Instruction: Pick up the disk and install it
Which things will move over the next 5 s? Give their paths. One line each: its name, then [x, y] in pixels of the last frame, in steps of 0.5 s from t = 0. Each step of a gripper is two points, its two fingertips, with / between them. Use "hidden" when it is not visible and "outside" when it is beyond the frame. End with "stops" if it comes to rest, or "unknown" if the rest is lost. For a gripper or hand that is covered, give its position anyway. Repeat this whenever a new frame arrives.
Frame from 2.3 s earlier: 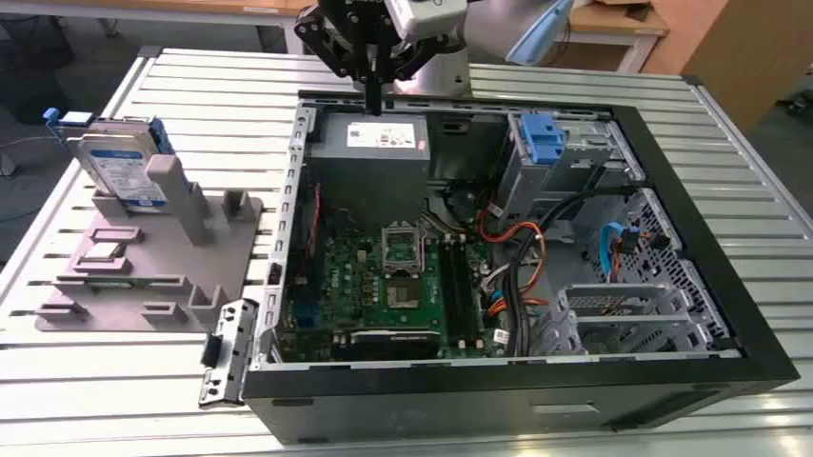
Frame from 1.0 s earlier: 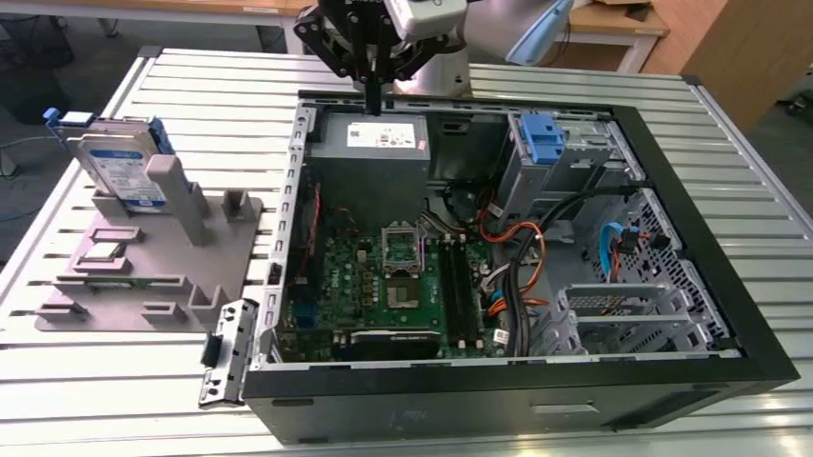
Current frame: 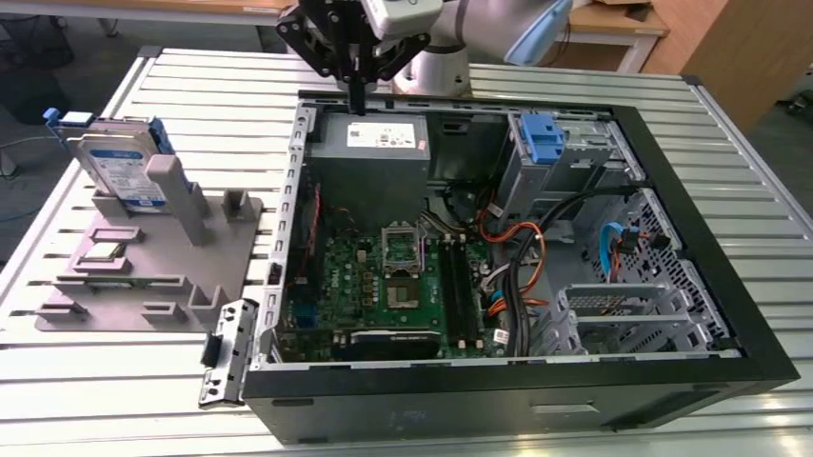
black robot gripper: [354, 114]/[362, 114] [344, 114]/[352, 114] [334, 114]/[342, 114] [324, 114]/[332, 114] [314, 113]/[322, 113] [305, 113]/[313, 113] [299, 113]/[307, 113] [296, 113]/[303, 113] [294, 113]/[302, 113] [290, 113]/[299, 113] [284, 113]/[293, 113]

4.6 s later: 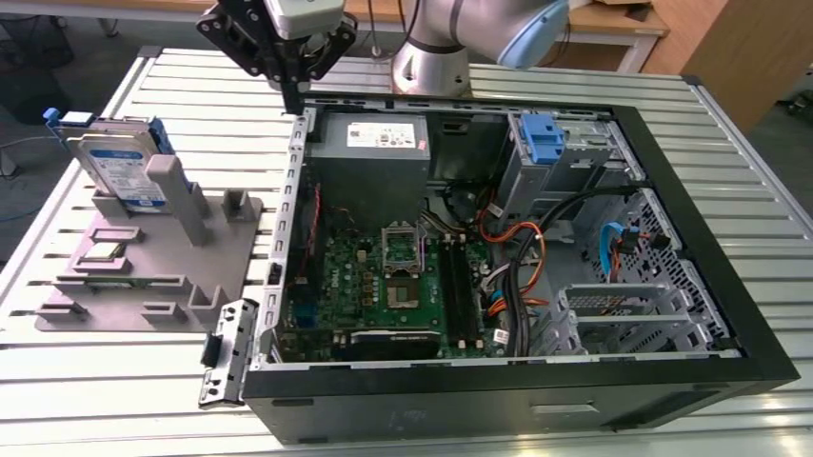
black robot gripper: [290, 113]/[299, 113] [283, 113]/[291, 113] [274, 113]/[283, 113] [264, 113]/[273, 113] [254, 113]/[262, 113] [243, 113]/[252, 113] [231, 112]/[240, 112] [219, 112]/[228, 112] [208, 112]/[217, 112] [196, 112]/[205, 112] [183, 112]/[192, 112]

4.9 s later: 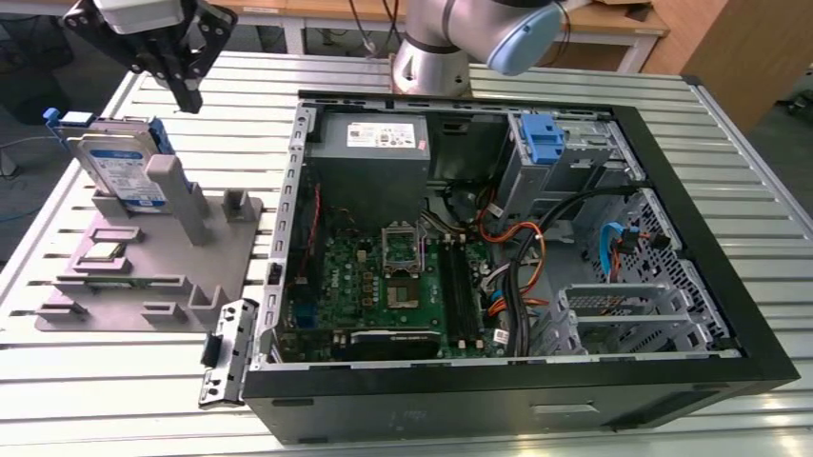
black robot gripper: [185, 112]/[194, 112] [173, 112]/[182, 112] [158, 111]/[167, 111] [144, 110]/[153, 110] [130, 110]/[139, 110] [117, 109]/[126, 109] [108, 109]/[117, 109] [102, 109]/[111, 109] stops

